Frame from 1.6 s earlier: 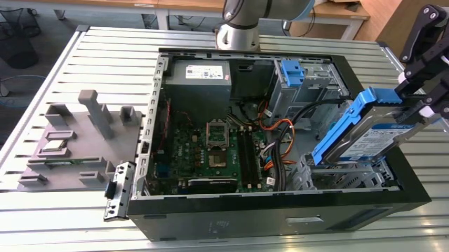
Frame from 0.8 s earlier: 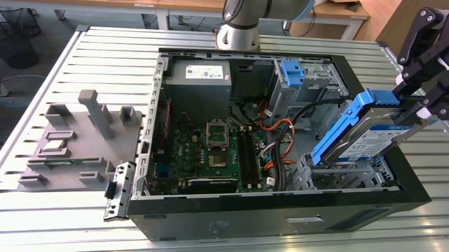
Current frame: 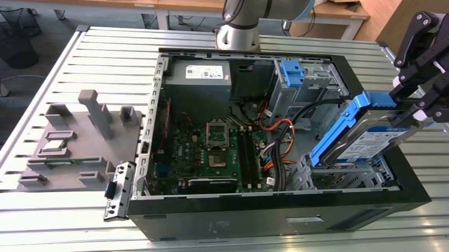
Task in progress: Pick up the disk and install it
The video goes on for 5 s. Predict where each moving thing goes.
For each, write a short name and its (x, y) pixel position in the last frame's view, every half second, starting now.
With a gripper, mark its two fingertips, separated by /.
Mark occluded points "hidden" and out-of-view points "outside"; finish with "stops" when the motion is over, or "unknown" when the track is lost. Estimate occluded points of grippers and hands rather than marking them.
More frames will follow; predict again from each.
hard disk in blue caddy: (367, 131) (367, 131) (366, 132) (366, 132) (365, 132) (365, 132) (363, 134) (362, 135) (360, 137) (358, 140) (356, 142)
gripper: (388, 104)/(398, 120) (388, 104)/(397, 121) (387, 105)/(397, 121) (386, 104)/(395, 120) (385, 105)/(395, 121) (385, 105)/(394, 122) (383, 107)/(393, 123) (382, 109)/(391, 125) (380, 111)/(388, 127) (377, 114)/(386, 130) (375, 117)/(383, 132)

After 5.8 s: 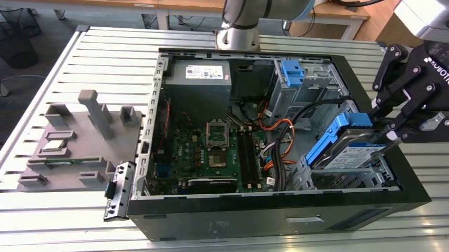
hard disk in blue caddy: (352, 146) (349, 150) (346, 153) (344, 155) (337, 162) (325, 173) (324, 174) (323, 174) stops
gripper: (370, 123)/(377, 138) (366, 126)/(373, 142) (363, 130)/(369, 145) (359, 134)/(366, 149) (359, 134)/(366, 149) (359, 132)/(367, 151) (358, 132)/(367, 151) (357, 134)/(366, 153) (354, 136)/(362, 155) stops

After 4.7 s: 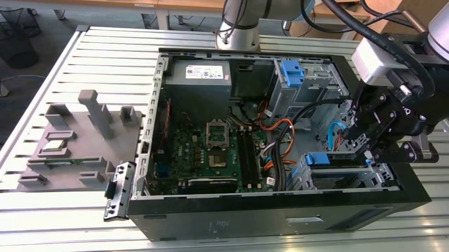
gripper: (351, 137)/(359, 156) (351, 137)/(359, 155) (351, 137)/(359, 155) (351, 136)/(359, 154) (349, 132)/(357, 150) (350, 129)/(358, 147) (354, 128)/(361, 146) (356, 127)/(364, 145) (357, 125)/(365, 142) (355, 123)/(363, 140) (353, 123)/(361, 140)

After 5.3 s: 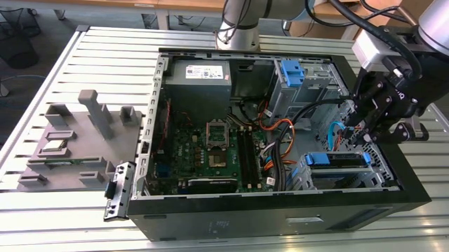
gripper: (352, 124)/(359, 141) (351, 125)/(358, 141) (351, 125)/(358, 141) (351, 126)/(357, 140) (353, 131)/(355, 135) (353, 132)/(355, 135) (353, 132)/(354, 135) (352, 134)/(354, 137) (353, 136)/(355, 139) (355, 139)/(357, 142) (356, 141)/(358, 144)

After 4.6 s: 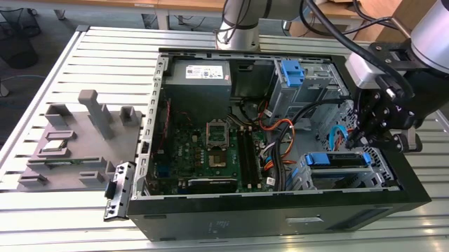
gripper: (356, 139)/(357, 143) (356, 141)/(357, 144) (355, 142)/(356, 145) (354, 143)/(355, 146) (353, 144)/(354, 148) (351, 145)/(353, 148) (350, 146)/(351, 149) stops

